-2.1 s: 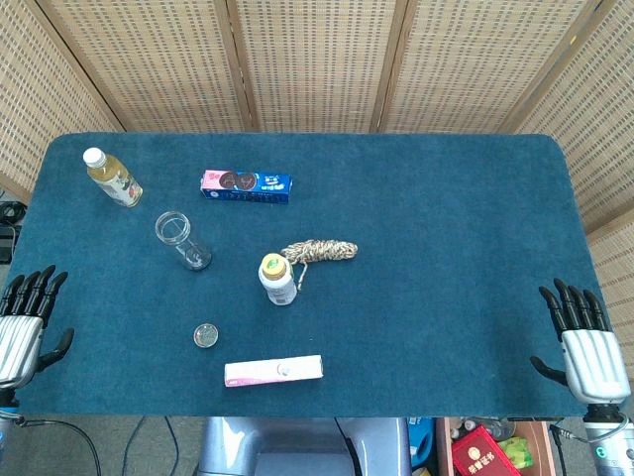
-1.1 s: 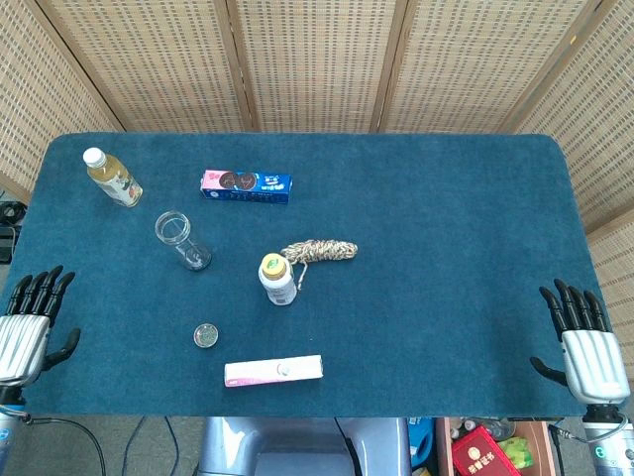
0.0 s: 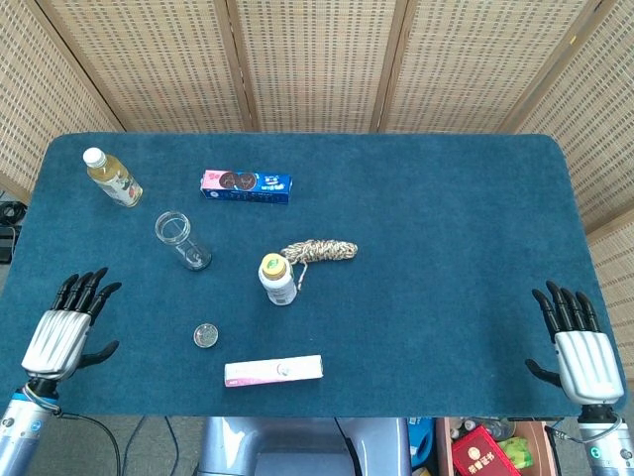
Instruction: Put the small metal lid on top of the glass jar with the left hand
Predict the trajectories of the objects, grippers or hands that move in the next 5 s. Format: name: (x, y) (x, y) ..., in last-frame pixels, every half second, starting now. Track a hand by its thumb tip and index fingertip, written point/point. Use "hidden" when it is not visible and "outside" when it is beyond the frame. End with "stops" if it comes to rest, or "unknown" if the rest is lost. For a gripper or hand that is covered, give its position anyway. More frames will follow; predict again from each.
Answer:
small round metal lid: (205, 335) (205, 335) (205, 335) (205, 335) (205, 335) (205, 335) (205, 335) (205, 335) (204, 334) (199, 328) (182, 303)
left robot hand: (117, 343)/(120, 285) (151, 348)/(163, 304) (173, 351)/(184, 318) (185, 342)/(192, 321) (193, 338)/(199, 323) (199, 337)/(204, 326) (202, 338)/(207, 329) (201, 338)/(205, 330) (199, 337)/(203, 329) (195, 330)/(198, 323) (176, 304)/(178, 297)

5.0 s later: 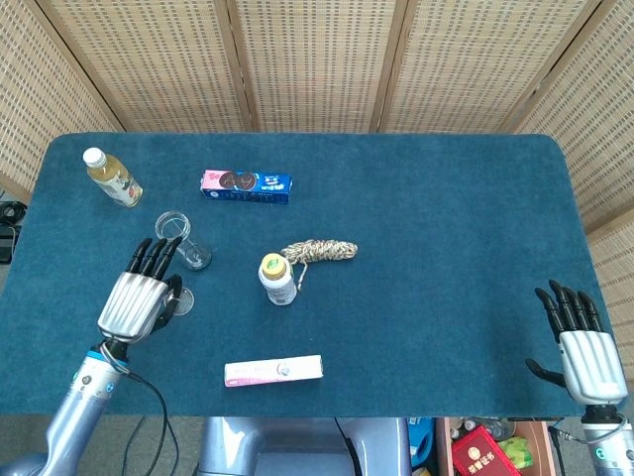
small round metal lid: (180, 301) (163, 256) (157, 230) (164, 226) (163, 226) (169, 226) (168, 224) (170, 225) stops
left robot hand: (174, 302)/(176, 296) (158, 256)/(160, 249) (152, 230)/(155, 223) (158, 226)/(160, 219) (158, 225)/(160, 219) (164, 225)/(166, 219) (162, 223)/(164, 217) (162, 224)/(165, 218) (163, 223)/(169, 202) (159, 230)/(168, 183) (132, 282)/(132, 206)

